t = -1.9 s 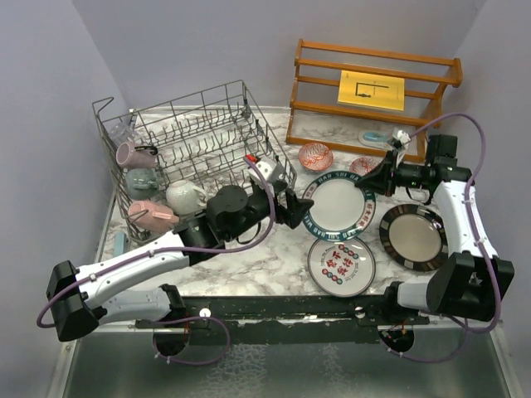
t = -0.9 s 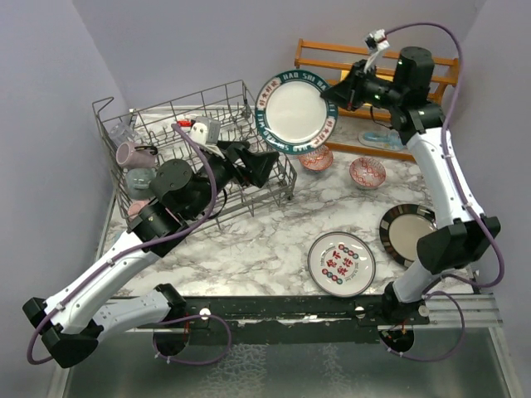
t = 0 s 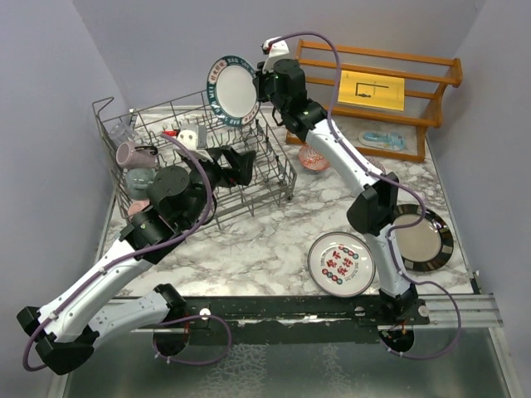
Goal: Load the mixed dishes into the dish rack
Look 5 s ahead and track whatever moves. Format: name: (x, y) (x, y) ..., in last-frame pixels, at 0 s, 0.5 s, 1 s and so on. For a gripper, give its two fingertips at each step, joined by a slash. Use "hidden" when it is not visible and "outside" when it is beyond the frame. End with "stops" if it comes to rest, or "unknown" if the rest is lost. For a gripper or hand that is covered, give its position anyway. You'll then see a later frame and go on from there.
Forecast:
white plate with green lettered rim: (234, 91) (244, 75) (236, 91) (235, 100) (236, 106) (237, 111) stops
robot's left gripper: (223, 148)/(253, 151) (221, 153)/(251, 155) (218, 155)/(248, 157) (216, 156)/(246, 159) (216, 156)/(246, 159) (217, 156)/(247, 159) (217, 158)/(247, 160) (223, 160)/(247, 173) (260, 174)/(275, 197) (294, 207)/(308, 221) (296, 239)/(318, 248)
robot's right gripper: (255, 80)/(257, 80) (260, 70)/(262, 69) (252, 86)/(254, 86) (250, 94)/(252, 93) (248, 99)/(250, 98) (241, 110)/(245, 109) (231, 122)/(250, 113) (227, 111)/(252, 92) (281, 143)/(297, 116) (336, 205)/(347, 186) (337, 208)/(349, 191)

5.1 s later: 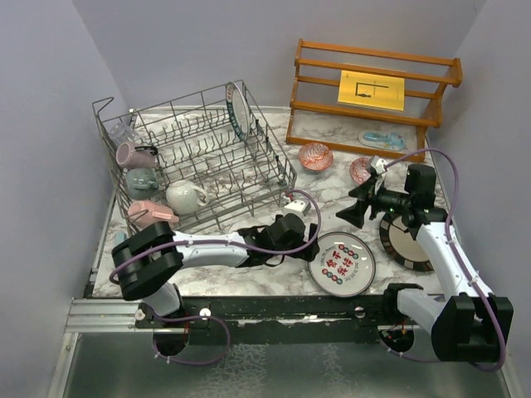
white plate with red characters: (341, 265) (341, 265) (339, 265) (324, 242) (321, 239) (319, 235) (322, 221) (331, 190) (341, 164) (347, 157) (354, 150)
robot's left gripper: (297, 243)/(319, 250) (310, 250)/(315, 251) (313, 246)/(314, 247) (303, 224)/(304, 225) (298, 220)/(299, 220) (298, 217)/(299, 218) (290, 206)/(303, 216) (267, 185)/(289, 199) (303, 164)/(320, 158) (344, 137)/(366, 118) (341, 123)/(361, 103)
robot's right gripper: (337, 212)/(349, 193) (337, 213)/(348, 194) (337, 213)/(348, 195) (336, 212)/(343, 191) (335, 224)/(337, 203) (333, 223)/(333, 220) (335, 214)/(335, 212) (347, 186)/(348, 185) (366, 156)/(367, 155) (377, 147)/(379, 146) (375, 146)/(377, 144)

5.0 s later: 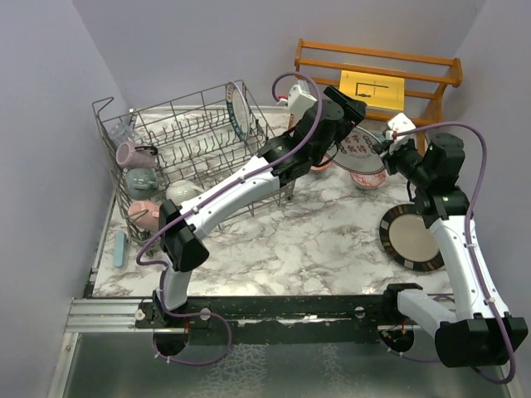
white plate with red characters: (354, 149) (346, 149) (338, 149) (333, 151) (330, 152) (324, 157) (286, 135) (241, 107) (211, 110) (205, 107) (212, 106)
robot's left gripper: (340, 124)/(361, 103) (334, 137)/(355, 118) (345, 142)/(348, 138) (345, 147)/(347, 143) (340, 148)/(341, 147) (327, 157)/(328, 156) (291, 141)/(292, 140) (243, 113)/(244, 112) (201, 106)/(202, 105) (205, 106)/(206, 105) (215, 106)/(216, 105)
robot's right gripper: (374, 145)/(376, 143) (369, 137)/(371, 136) (363, 147)/(365, 145) (361, 152)/(363, 149) (353, 164)/(368, 140) (346, 184)/(362, 145) (352, 180)/(371, 153) (348, 193)/(364, 172) stops

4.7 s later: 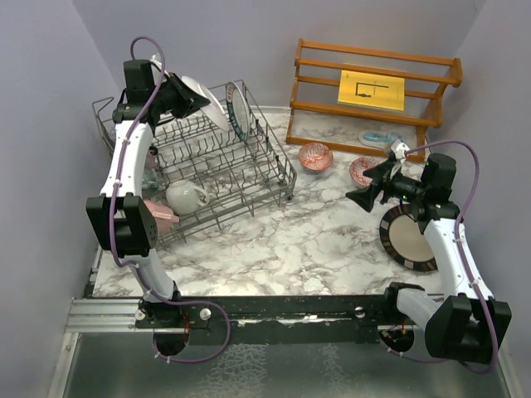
white plate with red characters: (206, 104) (215, 108) (215, 113) (221, 118) stops
robot's left gripper: (207, 102)/(208, 101) (217, 105)/(218, 105) (217, 110)/(218, 109) (224, 117)/(225, 116) (229, 117)/(230, 116) (228, 115)/(229, 115) (224, 120)/(225, 119) (221, 119)/(227, 116) (219, 114)/(228, 110) (214, 111)/(228, 107) (250, 134)/(266, 137)
robot's right gripper: (347, 193)/(363, 172) (347, 193)/(363, 172) (347, 193)/(363, 172) (347, 193)/(363, 173) (347, 193)/(363, 173) (347, 193)/(363, 173) (347, 193)/(363, 173) (347, 193)/(363, 173) (347, 193)/(363, 173) (347, 194)/(362, 173) (343, 205)/(355, 182)

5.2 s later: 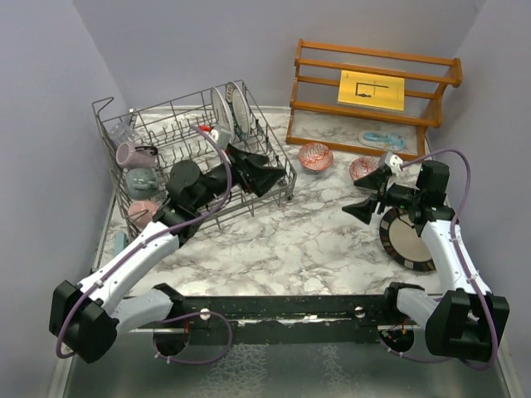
beige plate with dark striped rim: (417, 237) (417, 237) (417, 237) (417, 237) (417, 237) (410, 239) (389, 241) (352, 235) (326, 219) (328, 211) (330, 204)
robot's left gripper: (269, 157)/(285, 169) (312, 205)/(326, 216) (346, 228)/(360, 229) (368, 231)/(379, 228) (380, 234)/(387, 231) (389, 235)/(389, 235) (366, 237)/(367, 237) (322, 230)/(323, 230) (302, 212)/(302, 212) (300, 208)/(300, 209) (307, 193)/(307, 193)
robot's right gripper: (343, 206)/(354, 182) (354, 194)/(372, 177) (360, 178)/(382, 171) (362, 175)/(385, 169) (363, 174)/(386, 169) (363, 174)/(386, 168) (356, 184)/(374, 168) (355, 191)/(369, 171) (353, 199)/(363, 177) (346, 209)/(353, 191) (346, 204)/(347, 201)

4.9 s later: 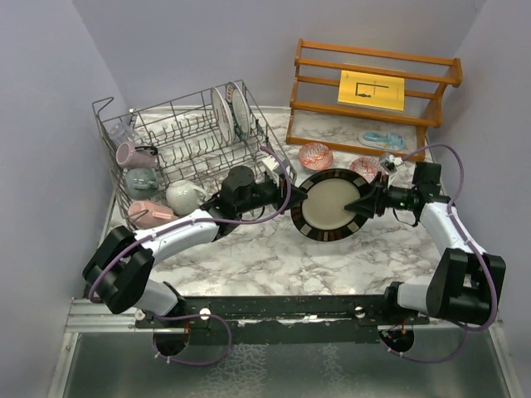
beige plate with dark striped rim: (330, 205) (332, 199) (338, 189) (354, 172) (363, 164) (343, 155) (296, 136) (246, 126) (201, 122) (175, 117) (188, 104)
robot's left gripper: (307, 194)/(307, 194) (306, 183)/(309, 185) (280, 162)/(292, 165) (309, 164)/(319, 155) (336, 160)/(351, 142) (291, 140)/(312, 142) (246, 139)/(272, 146) (204, 146)/(230, 152) (187, 157)/(213, 159) (178, 163)/(204, 165) (178, 166)/(204, 167)
robot's right gripper: (346, 205)/(347, 199) (348, 198)/(348, 197) (356, 190)/(357, 188) (372, 168)/(375, 165) (386, 165)/(389, 162) (383, 152)/(386, 150) (339, 127)/(342, 124) (254, 123)/(257, 121) (210, 113)/(213, 110) (193, 118)/(197, 116) (207, 100)/(211, 99)

